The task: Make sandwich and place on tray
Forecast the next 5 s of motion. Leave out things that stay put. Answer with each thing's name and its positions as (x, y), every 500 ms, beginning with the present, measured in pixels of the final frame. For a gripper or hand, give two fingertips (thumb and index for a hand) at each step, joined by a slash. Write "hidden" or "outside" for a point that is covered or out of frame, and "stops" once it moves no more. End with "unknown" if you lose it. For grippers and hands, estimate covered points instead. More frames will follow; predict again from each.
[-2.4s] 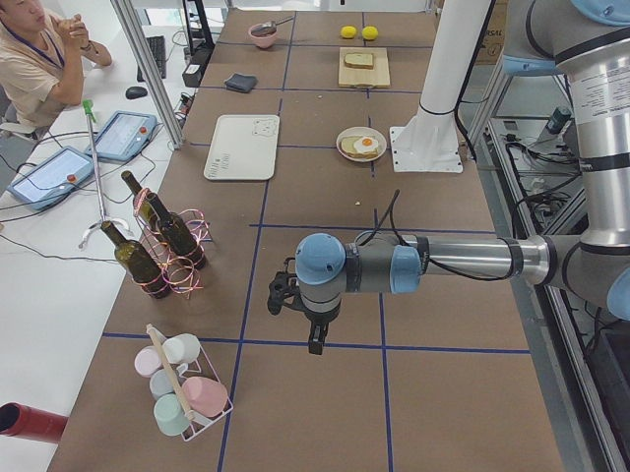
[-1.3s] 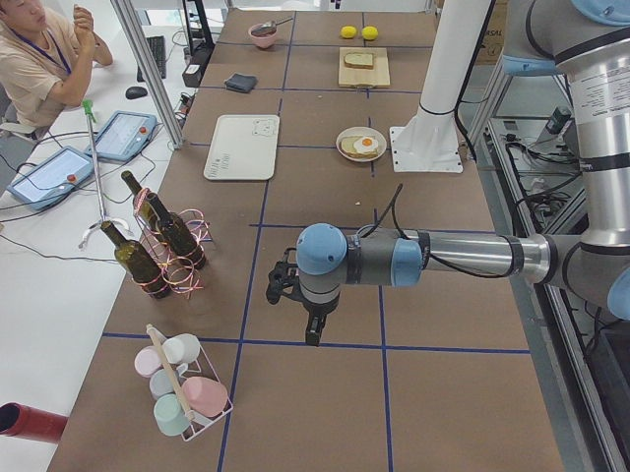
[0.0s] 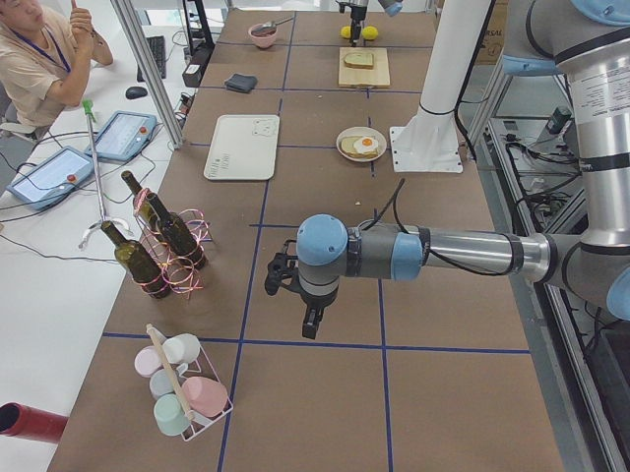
plain bread slice: (359, 61) (359, 61) (359, 61) (359, 61) (360, 61) (361, 62) (360, 64) (351, 90) (350, 111) (357, 128) (361, 140)
hand on the left: (74, 9)/(80, 9) (91, 36)/(99, 36) (85, 32)/(92, 30) (74, 22)/(80, 19) (69, 19)/(81, 19) (68, 19)/(80, 20) (69, 20)/(77, 18) (53, 29)/(62, 25) (51, 30)/(60, 26) (60, 26)/(67, 23) (67, 23)/(74, 22)
hand on the right: (75, 14)/(73, 2) (80, 42)/(77, 36) (75, 37)/(71, 33) (68, 27)/(63, 23) (67, 26)/(65, 20) (65, 25)/(64, 20) (62, 25)/(56, 22) (59, 34)/(49, 31) (58, 32)/(48, 29) (60, 21)/(52, 16) (64, 14)/(59, 8)
robot's right gripper: (354, 51)/(352, 47) (357, 56)/(355, 52) (359, 58)/(357, 55) (360, 60)/(358, 57) (360, 59)/(359, 59) (361, 58)/(361, 57) (358, 59)/(357, 59) (345, 82)/(345, 82) (354, 114)/(354, 114) (361, 129)/(360, 129) (358, 130)/(357, 130)

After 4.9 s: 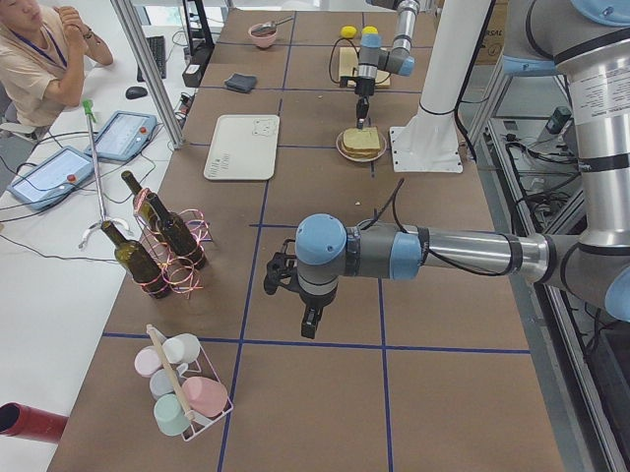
hand on the left: (66, 23)/(73, 22) (71, 24)/(78, 23) (76, 25)/(84, 25) (81, 25)/(89, 26) (83, 24)/(91, 25) (81, 25)/(90, 26) (75, 27)/(85, 27) (71, 24)/(81, 22) (66, 20)/(76, 17) (64, 18)/(73, 12) (66, 17)/(72, 7)
hand on the right: (61, 14)/(54, 8) (72, 15)/(70, 9) (83, 16)/(85, 9) (92, 17)/(98, 10) (89, 21)/(95, 14) (81, 25)/(84, 19) (72, 29)/(70, 24) (71, 27)/(72, 20) (70, 25)/(74, 17) (71, 22)/(77, 13) (75, 19)/(80, 8)
robot's left gripper: (311, 331)/(321, 296) (311, 330)/(321, 296) (291, 318)/(307, 286) (245, 272)/(269, 247) (244, 219)/(269, 198) (292, 176)/(307, 152) (331, 164)/(335, 142) (350, 165)/(350, 149) (360, 166)/(359, 156) (364, 165)/(363, 157) (364, 161)/(364, 160)
robot's right gripper: (359, 130)/(359, 130) (351, 121)/(349, 120) (331, 96)/(330, 91) (313, 64)/(309, 56) (318, 27)/(312, 19) (332, 11)/(328, 3) (336, 12)/(332, 4) stops

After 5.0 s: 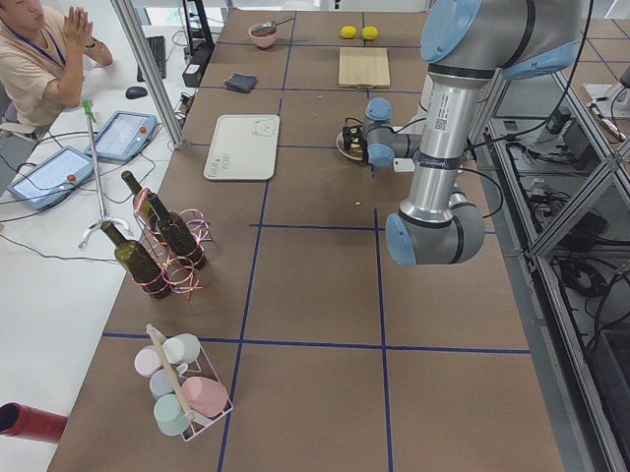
plain bread slice: (361, 140) (332, 127) (302, 115) (268, 126) (244, 134) stops
white plate with egg on toast: (361, 145) (332, 132) (303, 120) (270, 131) (246, 139) stops
hand on the left: (66, 17)/(72, 7) (67, 16)/(78, 8) (69, 16)/(84, 9) (63, 13)/(74, 6) (58, 12)/(67, 4) (57, 14)/(66, 6) (56, 17)/(64, 7) (56, 17)/(63, 7) (56, 17)/(62, 5) (50, 18)/(53, 7) (44, 19)/(45, 8)
hand on the right: (75, 19)/(80, 8) (78, 20)/(85, 9) (81, 21)/(91, 10) (72, 18)/(80, 7) (66, 17)/(73, 5) (65, 18)/(71, 7) (64, 19)/(70, 9) (67, 19)/(72, 9) (71, 22)/(74, 11) (70, 32)/(70, 25) (70, 43)/(65, 39)
robot's left gripper: (364, 161)/(364, 160) (353, 151)/(353, 150) (306, 139)/(306, 138) (258, 145)/(258, 144) (244, 157)/(245, 156) (241, 158)/(243, 153) (240, 160)/(247, 142) (268, 185)/(279, 166) (280, 255)/(291, 229) (301, 321)/(313, 290) (317, 354)/(327, 318)

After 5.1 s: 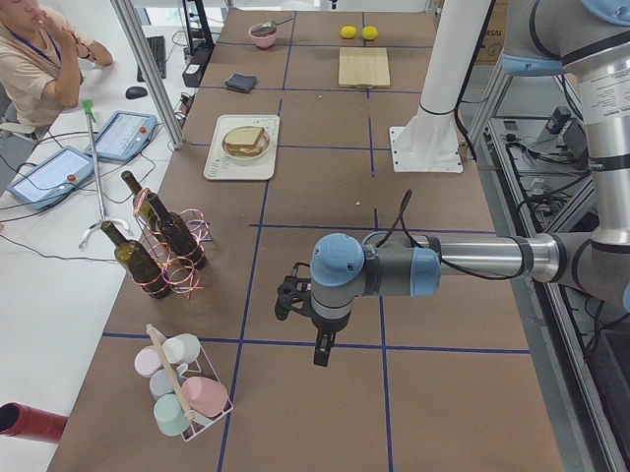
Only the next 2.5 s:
hand on the left: (42, 20)/(42, 9) (44, 21)/(46, 7) (46, 22)/(49, 6) (60, 22)/(63, 8) (56, 23)/(63, 14) (51, 24)/(61, 18)
hand on the right: (70, 46)/(64, 43) (71, 43)/(67, 37) (72, 40)/(70, 31) (73, 41)/(69, 36) (78, 55)/(79, 58) (82, 64)/(86, 72)

